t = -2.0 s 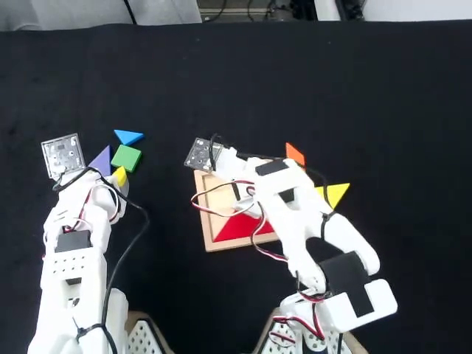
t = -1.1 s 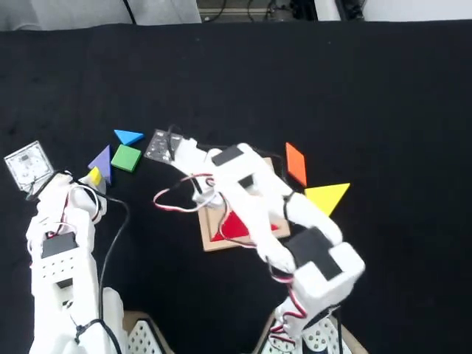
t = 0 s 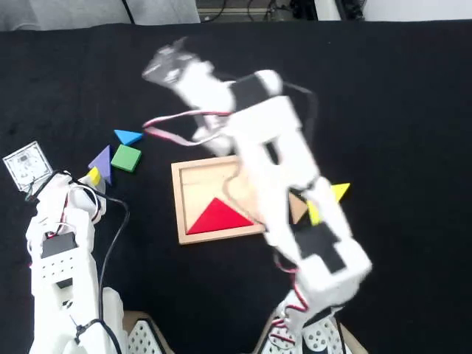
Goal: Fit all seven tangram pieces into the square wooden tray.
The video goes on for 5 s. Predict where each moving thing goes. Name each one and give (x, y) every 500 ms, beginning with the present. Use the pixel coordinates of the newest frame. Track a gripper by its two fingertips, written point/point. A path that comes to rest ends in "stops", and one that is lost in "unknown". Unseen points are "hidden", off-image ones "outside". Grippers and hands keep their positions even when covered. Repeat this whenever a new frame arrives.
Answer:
large yellow triangle: (323, 203) (323, 203) (323, 203) (323, 203) (323, 209) (323, 217) hidden (322, 218) stops
left gripper: (96, 167)/(90, 172) (96, 167)/(90, 172) (97, 167)/(91, 172) (97, 167)/(91, 172) (97, 167)/(91, 172) (97, 167)/(91, 172) (97, 167)/(91, 172) (97, 167)/(91, 172) (94, 166)/(88, 171) (83, 167)/(78, 172) (80, 167)/(74, 172)
right gripper: (220, 151)/(227, 144) (294, 188)/(302, 181) (322, 199)/(331, 191) (327, 195)/(336, 188) (335, 200)/(343, 192) (335, 216)/(341, 202) (325, 232)/(330, 209) (317, 242)/(322, 213) (315, 238)/(322, 209) stops

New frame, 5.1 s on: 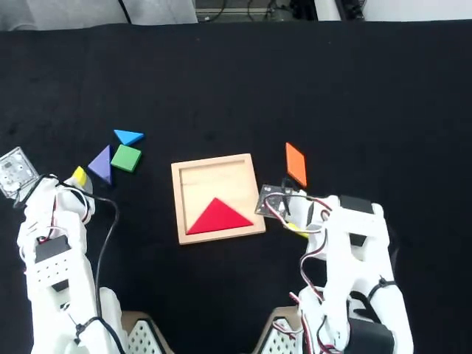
large yellow triangle: (319, 220) hidden (319, 220) (319, 220) (317, 217) (312, 211) (289, 204) (246, 199) (203, 193) (198, 195) (198, 195)
left gripper: (80, 167)/(74, 172) (80, 167)/(74, 172) (80, 167)/(74, 172) (80, 167)/(74, 172) (82, 167)/(77, 172) (87, 167)/(81, 172) stops
right gripper: (315, 239)/(322, 209) (314, 242)/(320, 211) (316, 240)/(322, 209) (319, 237)/(324, 206) (316, 233)/(324, 205) (307, 229)/(322, 204) (282, 220)/(301, 199) (236, 207)/(260, 191) (190, 194)/(218, 183) (183, 195)/(212, 183) (182, 191)/(214, 179)

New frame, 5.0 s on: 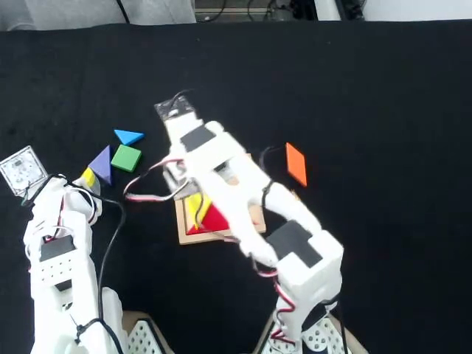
square wooden tray: (218, 198) (218, 198) (218, 198) (219, 199) (219, 199) (219, 199) (212, 207) (212, 207) (212, 204) (215, 192) (216, 185)
large red triangle: (218, 219) (218, 219) (218, 219) (219, 219) (219, 220) (221, 219) (215, 227) (215, 227) (214, 225) (214, 213) (215, 206)
large yellow triangle: (198, 195) (198, 195) (195, 199) (194, 200) (194, 201) (195, 199) (188, 208) (188, 208) (188, 205) (191, 192) (192, 184)
right gripper: (181, 192)/(214, 180) (204, 173)/(221, 167) (204, 188)/(218, 182) (202, 192)/(214, 186) (200, 193)/(212, 187) (209, 186)/(220, 180) (201, 197)/(212, 191) (216, 192)/(227, 186) (208, 183)/(219, 177) (211, 169)/(222, 164) (217, 156)/(227, 151)

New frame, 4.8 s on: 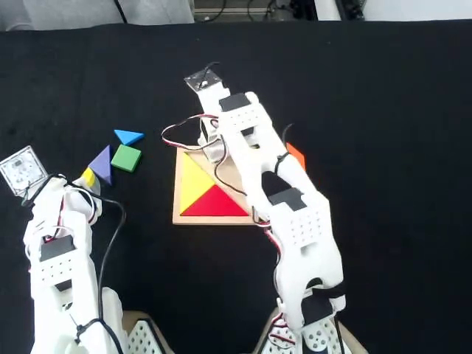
orange parallelogram: (296, 164) hidden hidden (296, 164) (296, 164) (296, 164) (296, 164) (296, 164) (296, 164) (288, 166) (260, 174)
left gripper: (89, 167)/(83, 173) (89, 168)/(83, 173) (101, 173)/(95, 177) (123, 176)/(116, 178) (130, 168)/(122, 168) (163, 157)/(155, 156) (141, 155)/(133, 156) stops
right gripper: (213, 161)/(223, 156) (238, 156)/(256, 152) (276, 160)/(303, 158) (287, 159)/(314, 162) (290, 159)/(316, 163) (291, 159)/(316, 163) (282, 158)/(307, 159) (282, 159)/(307, 161) (280, 160)/(304, 161) (277, 161)/(297, 162) (250, 174)/(270, 173)

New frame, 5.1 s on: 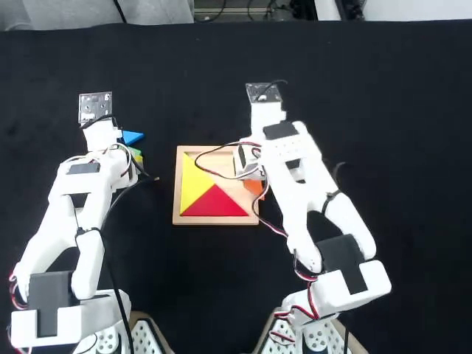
orange parallelogram: (254, 176) (248, 181) (244, 186) (240, 192) (241, 193) (245, 193) (246, 188) (247, 184) (237, 188) stops
right gripper: (243, 177)/(263, 176) (238, 181)/(258, 180) (234, 185)/(254, 184) (230, 190)/(250, 188) (230, 190)/(251, 188) (233, 190)/(254, 188) (234, 186)/(255, 184) (235, 183)/(256, 181) (231, 183)/(251, 181) (236, 177)/(251, 173) (233, 184)/(246, 180)

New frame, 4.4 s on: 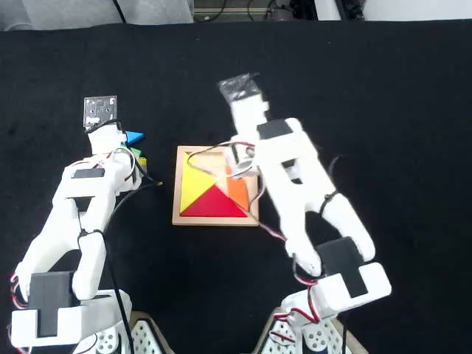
large yellow triangle: (192, 184) (193, 184) (193, 184) (193, 184) (196, 185) (198, 185) (198, 185) (198, 185) (192, 188) (184, 192) (186, 191)
orange parallelogram: (237, 189) (239, 191) (241, 192) (242, 194) (244, 200) (244, 204) (244, 204) (244, 204) (240, 200) (234, 194) (236, 195)
right gripper: (237, 176)/(252, 172) (233, 183)/(247, 178) (230, 190)/(241, 185) (228, 184)/(238, 179) (230, 182)/(239, 177) (241, 174)/(251, 171) (253, 170)/(263, 168) (255, 170)/(265, 168) (247, 165)/(257, 162) (236, 160)/(247, 157) (238, 160)/(248, 157)

